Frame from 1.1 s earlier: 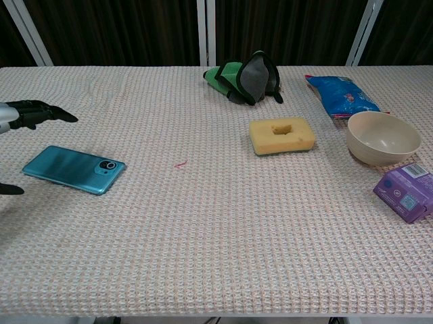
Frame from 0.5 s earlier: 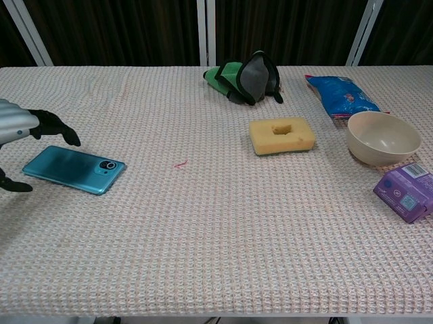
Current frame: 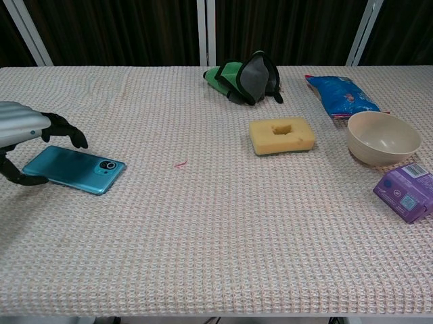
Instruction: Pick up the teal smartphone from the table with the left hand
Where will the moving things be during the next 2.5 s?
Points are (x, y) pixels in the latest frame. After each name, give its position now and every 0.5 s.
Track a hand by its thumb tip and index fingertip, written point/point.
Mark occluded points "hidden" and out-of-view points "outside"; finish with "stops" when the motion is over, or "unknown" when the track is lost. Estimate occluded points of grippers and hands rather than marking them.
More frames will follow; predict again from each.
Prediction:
teal smartphone: (74, 169) (74, 168) (75, 169) (84, 158) (97, 143) (111, 136)
left robot hand: (47, 180)/(86, 147) (49, 183)/(84, 153) (58, 183)/(88, 155) (71, 165)/(83, 148) (80, 147)/(100, 129) (100, 112)/(127, 76)

